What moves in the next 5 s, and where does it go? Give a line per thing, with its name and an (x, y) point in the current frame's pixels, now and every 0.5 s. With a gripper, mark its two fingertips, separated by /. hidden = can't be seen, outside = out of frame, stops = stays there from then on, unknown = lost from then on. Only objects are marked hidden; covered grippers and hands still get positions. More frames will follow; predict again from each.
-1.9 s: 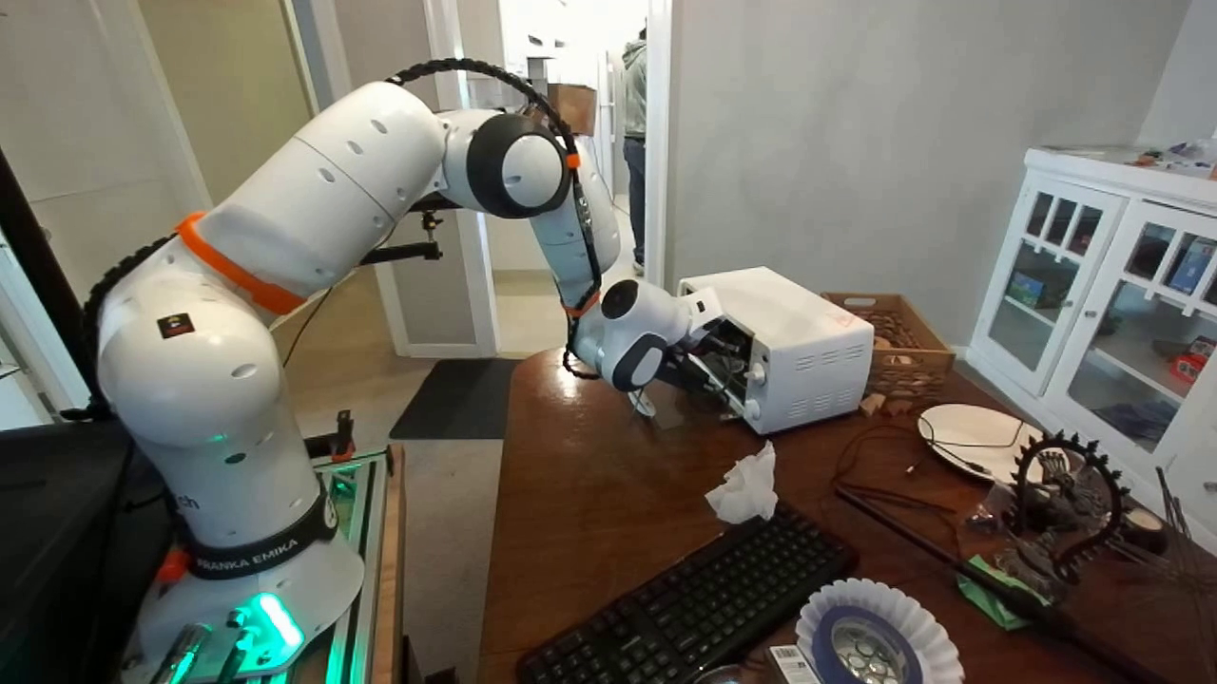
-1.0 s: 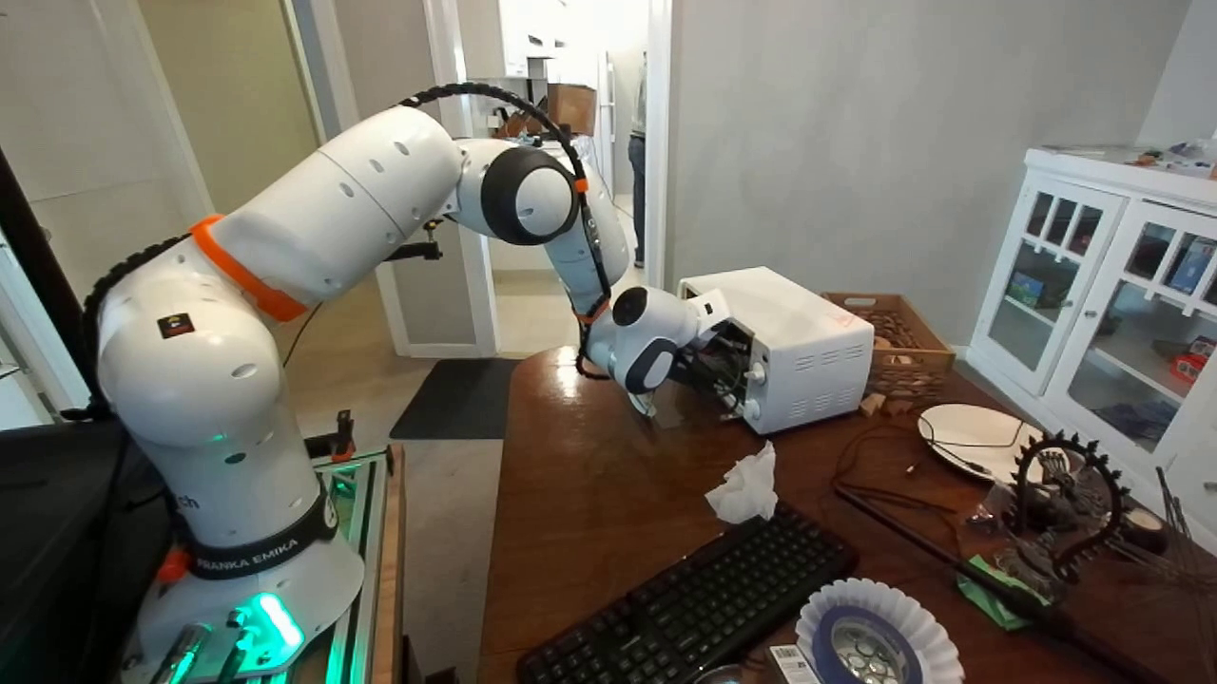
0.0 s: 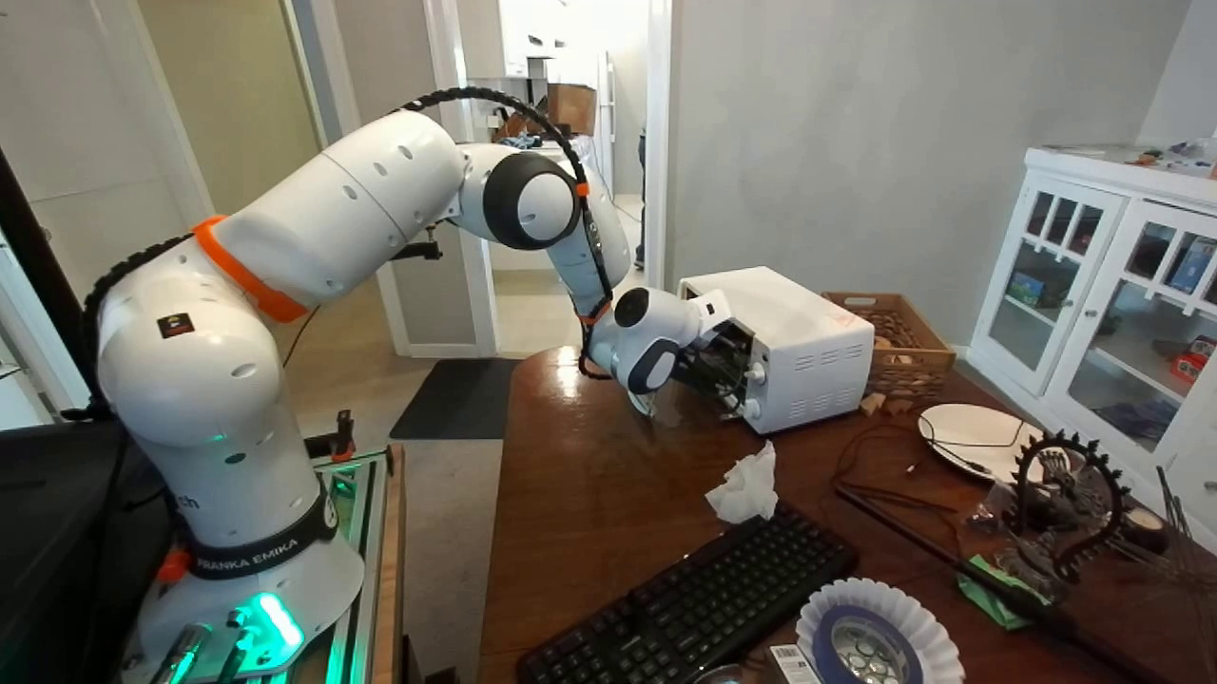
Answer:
gripper: (760, 351)/(726, 341) (754, 354)/(721, 344) (743, 358)/(711, 346) (709, 365)/(679, 350) (682, 388)/(654, 366) (647, 413)/(616, 389) (642, 422)/(602, 405) (663, 405)/(615, 405) (653, 396)/(607, 399) (651, 397)/(604, 401) (634, 409)/(599, 417)

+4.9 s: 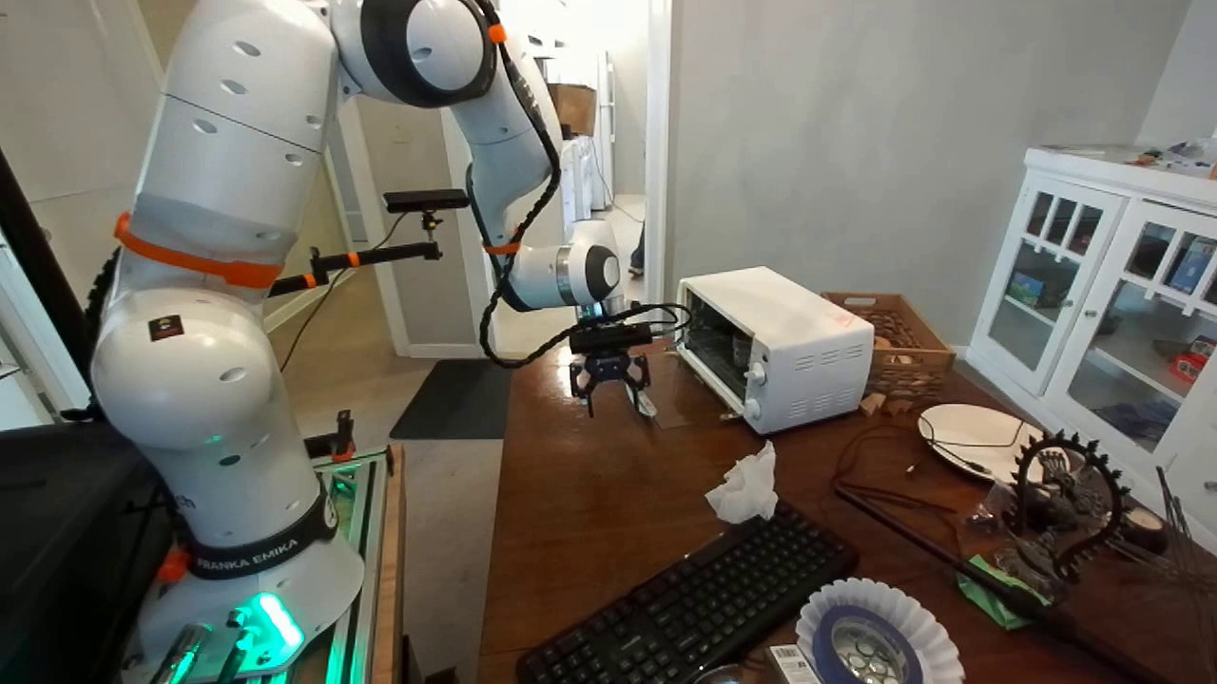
gripper: (636, 407)/(594, 414) (628, 401)/(614, 406) (612, 392)/(611, 392) (619, 389)/(618, 390) (622, 394)/(622, 394) (632, 401)/(632, 402) (634, 400)/(634, 400) (632, 366)/(632, 366) (651, 332)/(651, 332) (637, 363)/(636, 363) (618, 381)/(617, 382)

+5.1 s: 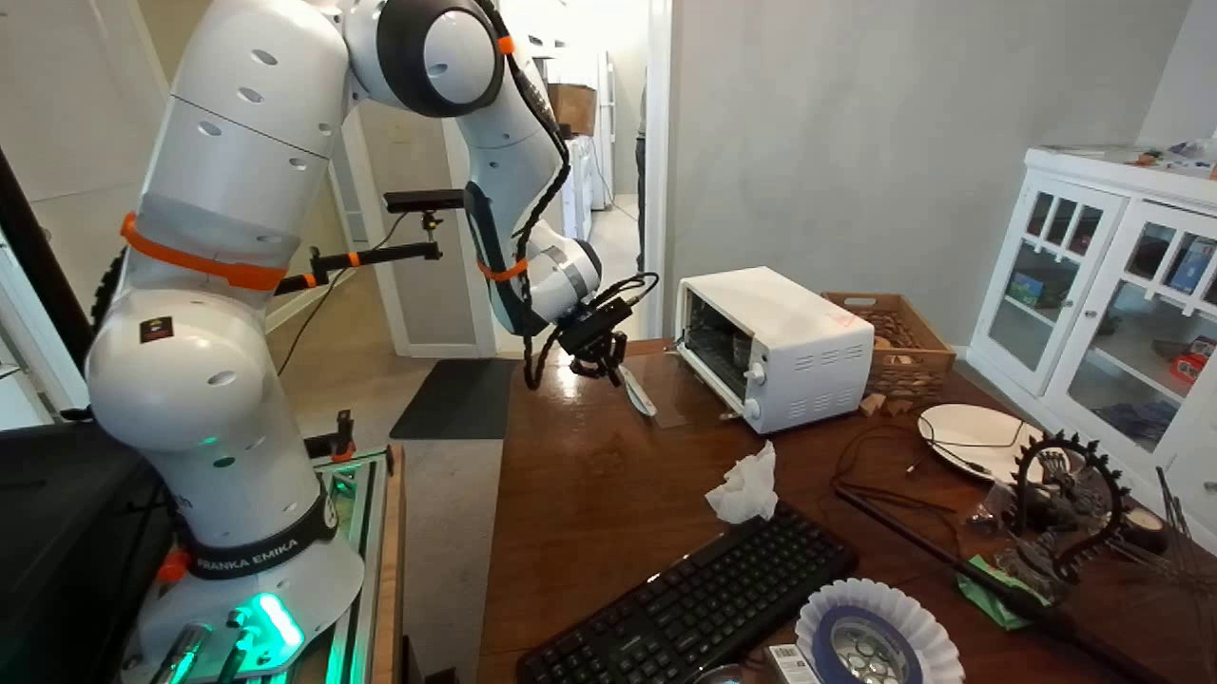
gripper: (618, 383)/(618, 383) (622, 384)/(622, 384) (630, 397)/(629, 397) (634, 398)/(633, 398) (636, 394)/(635, 395) (642, 369)/(642, 369) (665, 328)/(665, 328) (683, 325)/(683, 325) (640, 371)/(640, 371) (628, 399)/(627, 400) (627, 414)/(627, 414)

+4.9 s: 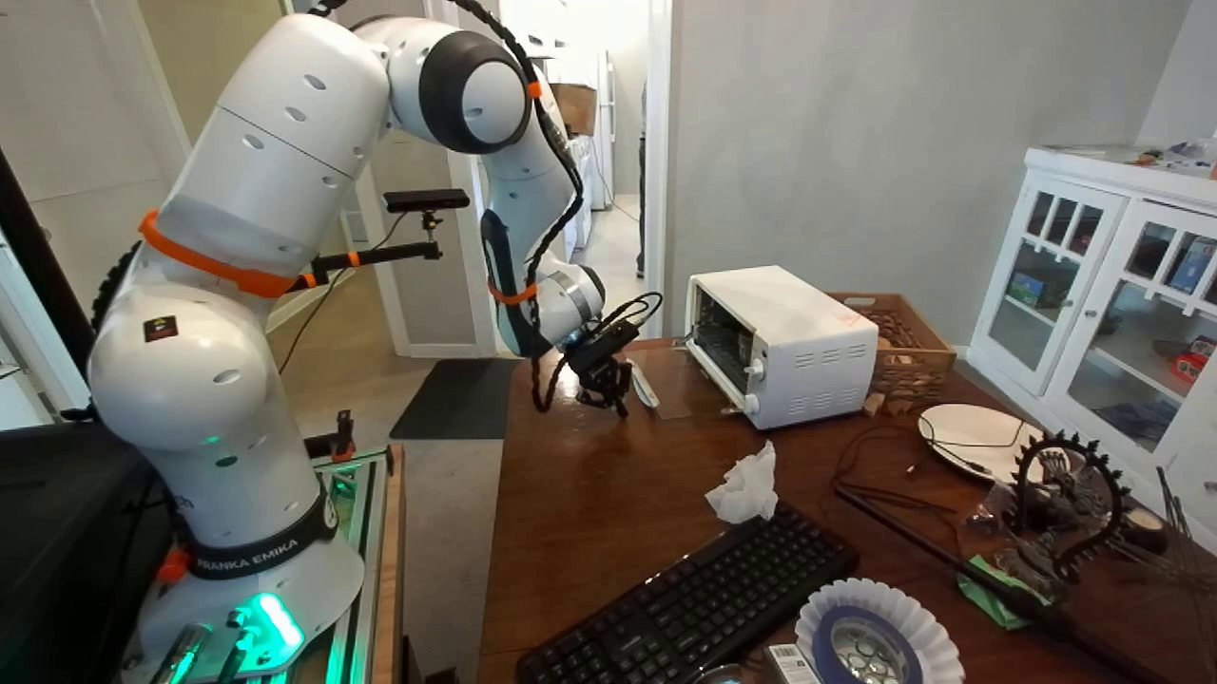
gripper: (625, 414)/(625, 414) (648, 422)/(648, 422) (658, 424)/(657, 425) (660, 421)/(660, 422) (665, 389)/(665, 389) (663, 378)/(663, 378) (646, 402)/(646, 403) (648, 398)/(648, 398) (648, 402)/(647, 402) (645, 414)/(645, 414) (650, 420)/(650, 420)

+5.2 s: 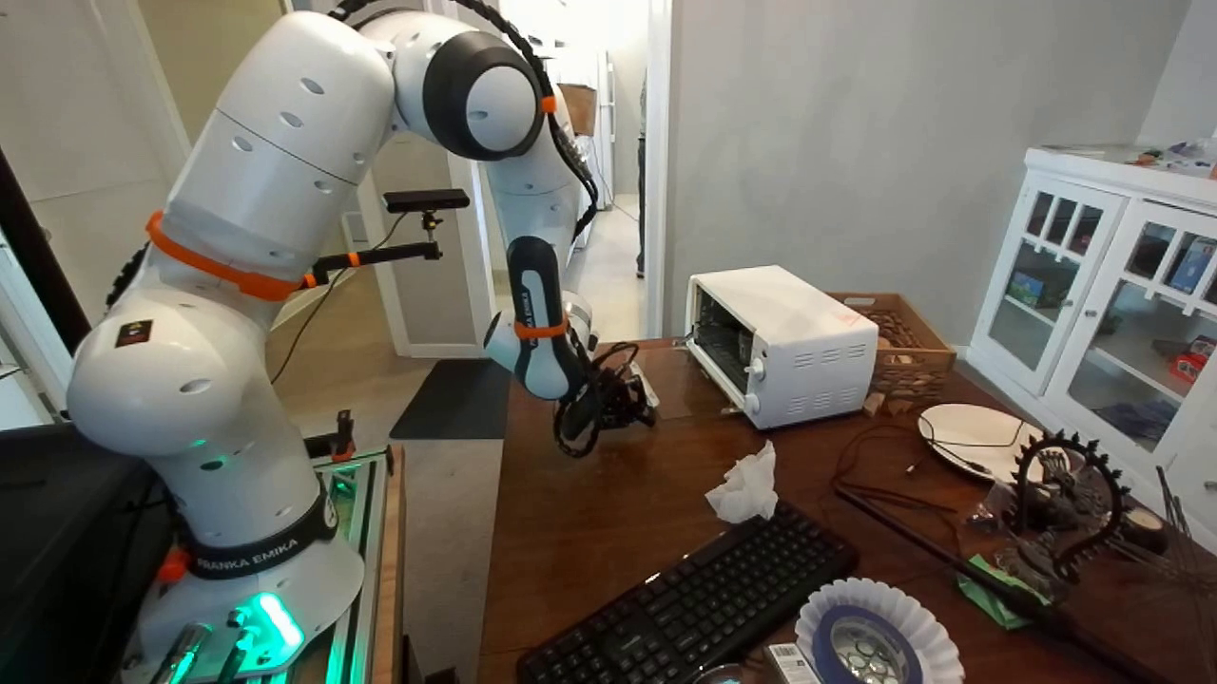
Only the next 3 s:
glass oven door with white handle: (681, 384) (681, 384) (685, 374) (689, 364) (699, 356) (710, 347) (719, 340)
gripper: (652, 420)/(652, 420) (662, 421)/(661, 421) (662, 413)/(662, 413) (664, 368)/(664, 368) (714, 356)/(714, 357) (770, 363)/(770, 363) (704, 373)/(704, 373)

